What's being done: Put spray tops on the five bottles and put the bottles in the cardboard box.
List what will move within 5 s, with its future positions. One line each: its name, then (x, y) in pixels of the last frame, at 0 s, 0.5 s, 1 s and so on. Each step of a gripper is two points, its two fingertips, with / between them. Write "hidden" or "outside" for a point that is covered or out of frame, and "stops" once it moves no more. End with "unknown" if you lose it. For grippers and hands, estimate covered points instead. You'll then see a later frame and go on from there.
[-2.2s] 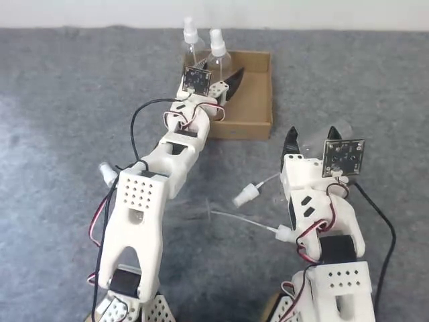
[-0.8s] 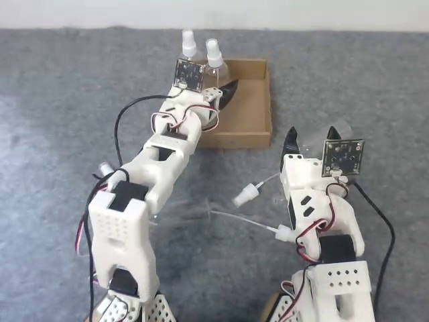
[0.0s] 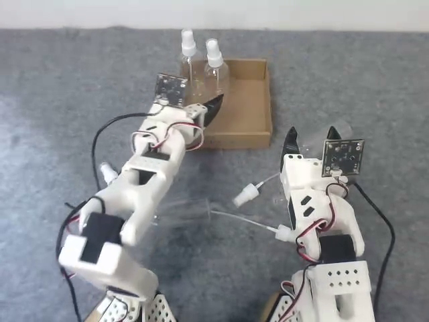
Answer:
cardboard box: (224, 103) (224, 103) (224, 103) (224, 103) (224, 103) (224, 103) (224, 103) (224, 103) (223, 103) (215, 103) (210, 104)
clear bottle with spray top: (192, 64) (192, 64) (192, 64) (192, 64) (192, 64) (192, 64) (192, 64) (192, 64) (192, 64) (187, 63) (184, 62)
clear bottle with spray top: (217, 74) (217, 74) (217, 74) (217, 74) (217, 74) (217, 74) (217, 74) (217, 74) (216, 74) (210, 73) (205, 73)
left gripper: (183, 85)/(224, 94) (156, 87)/(192, 91) (146, 99)/(168, 101) (126, 114)/(131, 114) (118, 124)/(122, 124) (107, 124)/(111, 123) (103, 124)/(107, 123) stops
right gripper: (294, 126)/(332, 125) (294, 126)/(332, 125) (294, 126)/(332, 125) (292, 125)/(327, 124) (285, 123)/(306, 120) (278, 126)/(292, 123) (283, 118)/(295, 115) (282, 110)/(293, 108) (277, 107)/(289, 105) (268, 108)/(280, 106) (263, 109)/(274, 106)

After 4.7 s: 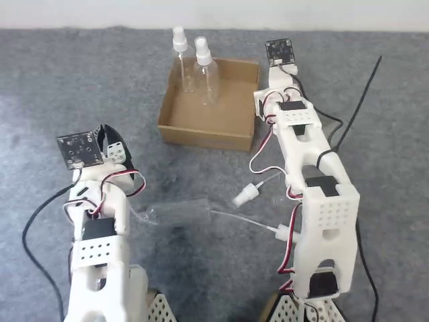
left gripper: (101, 124)/(105, 123) (101, 124)/(105, 123) (93, 126)/(97, 125) (85, 127)/(93, 125) stops
right gripper: (263, 109)/(275, 106) (263, 109)/(274, 107) (273, 119)/(284, 115) (269, 152)/(279, 144) (250, 186)/(258, 174) (248, 195)/(254, 179) (251, 197)/(254, 178) (253, 196)/(255, 176) (248, 187)/(254, 170) (235, 181)/(247, 167) (232, 192)/(240, 175)

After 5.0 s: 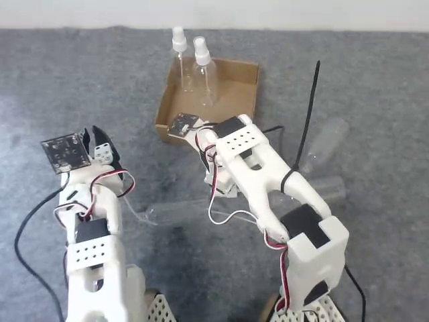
white spray top with tube: hidden hidden hidden hidden hidden (227, 141) (237, 146) (254, 145) (270, 137) (286, 130) (290, 129)
clear plastic bottle: (312, 193) (312, 193) (312, 193) (316, 201) (312, 192) hidden hidden hidden hidden hidden hidden
left gripper: (84, 127)/(92, 125) (84, 127)/(92, 125) (84, 127)/(92, 125) (84, 127)/(92, 125) (84, 127)/(92, 125) (84, 127)/(92, 125) (85, 127)/(93, 125) (96, 137)/(108, 136) (114, 152)/(133, 154) (132, 167)/(159, 172) (138, 183)/(167, 198)
right gripper: (232, 192)/(240, 175) (233, 192)/(237, 176) (231, 200)/(233, 188) (230, 193)/(232, 185) (227, 174)/(232, 167) (223, 151)/(231, 144) (230, 141)/(240, 135) (245, 134)/(258, 131) (262, 122)/(277, 123) (279, 111)/(296, 115) (283, 109)/(300, 113)

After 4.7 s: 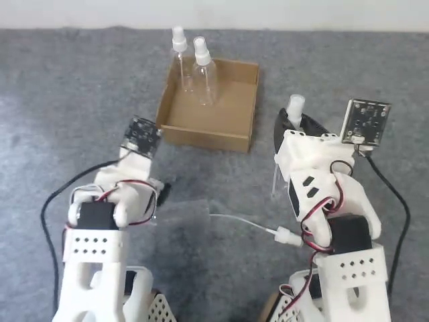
white spray top with tube: (116, 184) (115, 181) (115, 179) hidden hidden (97, 177) (95, 181) (92, 187) (88, 192) stops
clear plastic bottle: (176, 214) (175, 208) (172, 198) (166, 172) (166, 172) (166, 172) (170, 178) (163, 173) (145, 159) (110, 159) (67, 178)
left gripper: (138, 176)/(170, 186) (137, 188)/(165, 206) (135, 194)/(160, 216) (128, 175)/(156, 193) (136, 166)/(168, 190) (152, 162)/(176, 189) (162, 169)/(178, 197) (152, 166)/(174, 186) (130, 155)/(164, 161) (97, 158)/(132, 150) (54, 182)/(84, 164)

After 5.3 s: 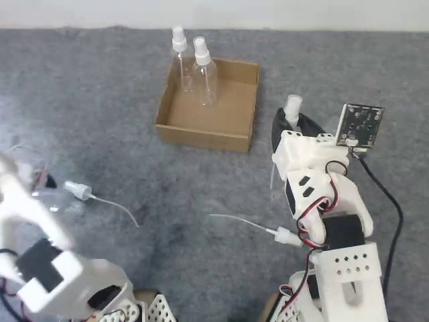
white spray top with tube: (87, 195) (87, 195) (87, 194) (87, 193) (87, 193) (87, 193) (87, 193) (88, 189) (94, 175) stops
clear plastic bottle: (46, 197) (41, 204) (41, 208) (57, 203) (56, 201) (56, 201) (56, 201) (58, 199) (69, 197) (81, 205) (82, 205)
left gripper: (30, 205)/(56, 185) (29, 211)/(55, 189) (28, 215)/(53, 191) (24, 213)/(50, 184) (12, 210)/(45, 179) (9, 217)/(47, 192) (16, 225)/(40, 194) (38, 224)/(47, 189) (57, 222)/(63, 184) (72, 232)/(67, 195) (78, 215)/(81, 210)

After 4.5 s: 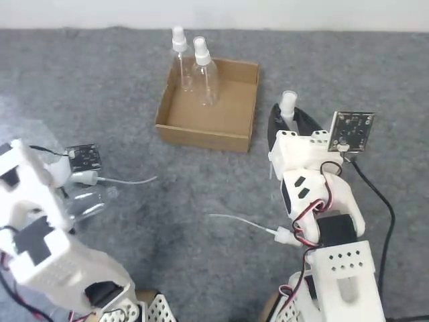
clear plastic bottle: (81, 205) (82, 205) (83, 204) (83, 205) (75, 201) (72, 190) (74, 174) (77, 158) (86, 142) (86, 133) (86, 126)
left gripper: (72, 232)/(67, 195) (78, 215)/(81, 210) (84, 199)/(96, 225) (84, 196)/(99, 236) (75, 192)/(90, 228) (69, 180)/(89, 211) (68, 164)/(94, 189) (68, 149)/(100, 168) (72, 138)/(109, 152) (70, 137)/(110, 143) (69, 132)/(108, 129)

